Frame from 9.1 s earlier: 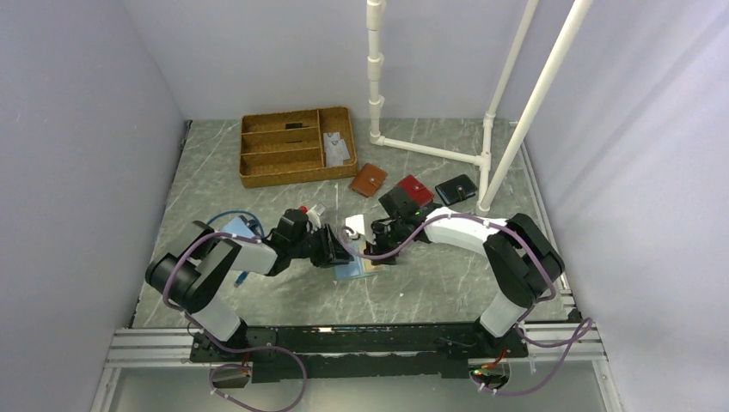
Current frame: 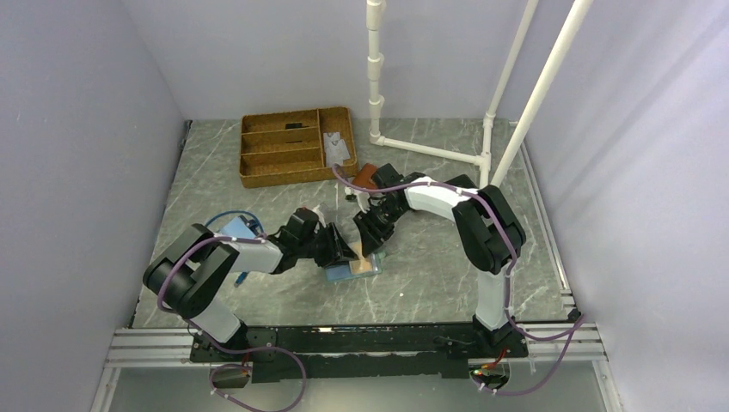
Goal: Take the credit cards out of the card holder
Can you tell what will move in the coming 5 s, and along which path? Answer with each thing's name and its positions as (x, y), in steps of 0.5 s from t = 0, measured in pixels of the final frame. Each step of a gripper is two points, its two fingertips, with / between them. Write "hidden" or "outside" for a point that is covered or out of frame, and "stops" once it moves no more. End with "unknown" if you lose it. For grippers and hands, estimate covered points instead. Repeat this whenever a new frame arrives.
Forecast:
right gripper: (364, 255)/(375, 249) (361, 255)/(372, 248) (357, 255)/(370, 248) (355, 259)/(368, 252) (355, 264)/(367, 256) (355, 265)/(366, 257) (354, 266)/(366, 258) (355, 267)/(365, 259) (358, 268)/(365, 261) (360, 267)/(366, 259) (352, 260)/(362, 253)

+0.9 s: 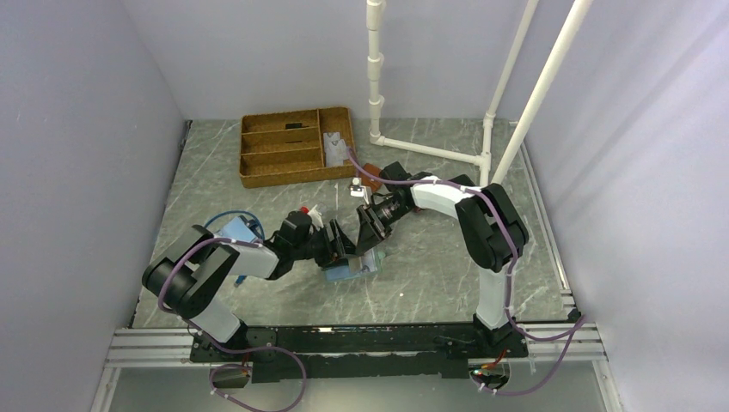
gold card with black stripe: (357, 261) (355, 261) (353, 261) (352, 261) (352, 261) (351, 260) (351, 259) (350, 258) (351, 260) (347, 262) (333, 262)
left gripper: (359, 252)/(347, 263) (356, 253)/(347, 263) (353, 253)/(345, 264) (352, 253)/(344, 264) (352, 253)/(344, 264) (351, 253)/(343, 264) (350, 253)/(343, 264) (352, 254)/(342, 264) (350, 254)/(341, 264) (346, 254)/(336, 264) (338, 257)/(328, 265)
right gripper: (358, 255)/(370, 247) (355, 258)/(368, 251) (355, 263)/(367, 255) (355, 265)/(366, 257) (354, 265)/(366, 257) (355, 267)/(365, 259) (357, 268)/(365, 261) (361, 267)/(366, 260) (354, 262)/(363, 254) (346, 257)/(359, 250) (343, 256)/(357, 249)

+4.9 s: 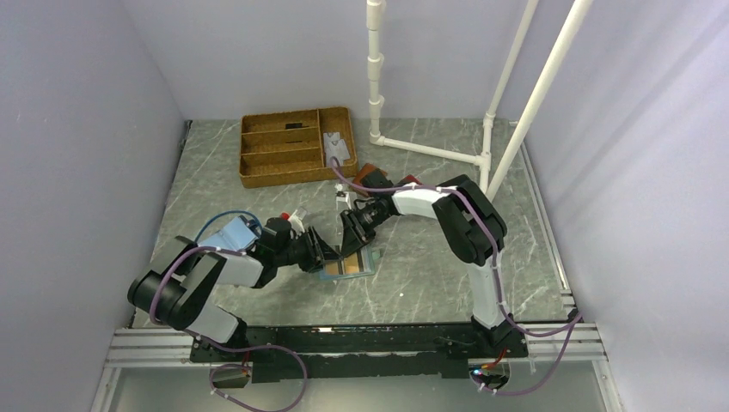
light blue-green card holder: (345, 263) (342, 257) (338, 246) (342, 240) (344, 245) (343, 252) stops
gold card with black stripe: (334, 263) (330, 255) (331, 244) (331, 239) (337, 242) (347, 250) (354, 242) (355, 231) (356, 229) stops
second gold card with black stripe: (353, 261) (351, 255) (349, 245) (353, 239) (354, 242) (353, 249) hidden (353, 252) stops
left gripper: (339, 256)/(328, 265) (335, 256)/(330, 259) (338, 245)/(334, 248) (338, 241)/(335, 245) (332, 248)/(328, 251) (329, 258)/(326, 260) (327, 259)/(323, 262) (325, 253)/(320, 257) (319, 239)/(311, 247) (317, 232)/(307, 242) (328, 228)/(320, 238)
right gripper: (343, 257)/(357, 250) (345, 247)/(356, 243) (343, 246)/(351, 242) (343, 243)/(350, 240) (347, 245)/(353, 242) (355, 251)/(360, 249) (362, 245)/(366, 243) (363, 234)/(366, 233) (364, 232)/(367, 231) stops

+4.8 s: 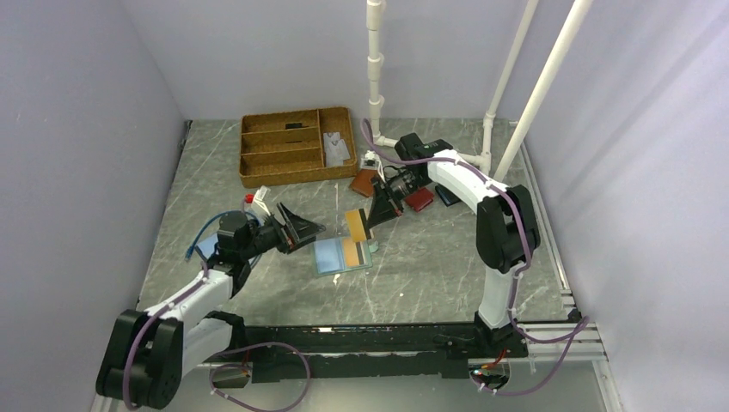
gold card with black stripe: (358, 225) (356, 227) (355, 228) (334, 214) (301, 192) hidden hidden hidden hidden hidden (290, 168)
left gripper: (322, 228)/(314, 239) (341, 230)/(334, 237) (355, 231)/(349, 235) (333, 215)/(330, 217) (302, 187)/(298, 187) (301, 175)/(297, 176) (302, 177)/(297, 178) (305, 178)/(299, 178) (311, 179)/(301, 177) (316, 197)/(303, 193) (331, 221)/(316, 232)
right gripper: (367, 228)/(370, 226) (366, 230)/(370, 229) (365, 233)/(372, 230) (370, 229)/(389, 222) (376, 217)/(399, 214) (380, 215)/(402, 213) (381, 213)/(404, 211) (381, 214)/(405, 211) (381, 216)/(405, 213) (382, 223)/(409, 220) (385, 242)/(385, 224)

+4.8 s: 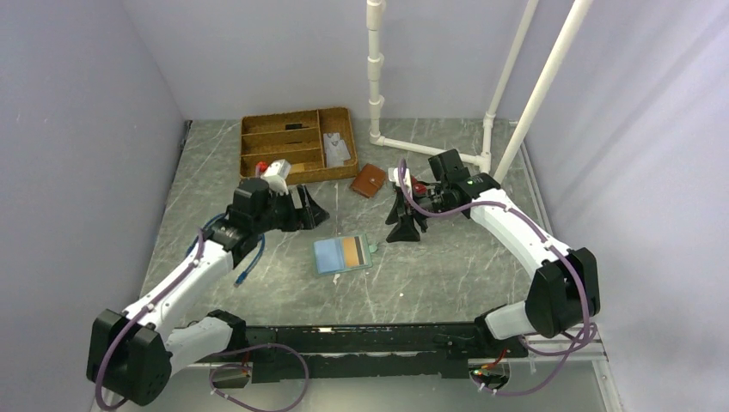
left gripper: (329, 215)/(316, 226) (336, 233)/(318, 245) (337, 233)/(318, 245) (338, 234)/(318, 246) (339, 236)/(319, 248) (339, 241)/(320, 252) (341, 244)/(325, 254) (344, 246)/(330, 255) (346, 249)/(335, 257) stops
right gripper: (386, 240)/(386, 223) (383, 245)/(382, 226) (380, 248)/(380, 230) (377, 250)/(379, 235) (372, 251)/(383, 241) (366, 251)/(384, 245) (364, 249)/(380, 243) (362, 247)/(376, 241) (362, 248)/(374, 242) stops

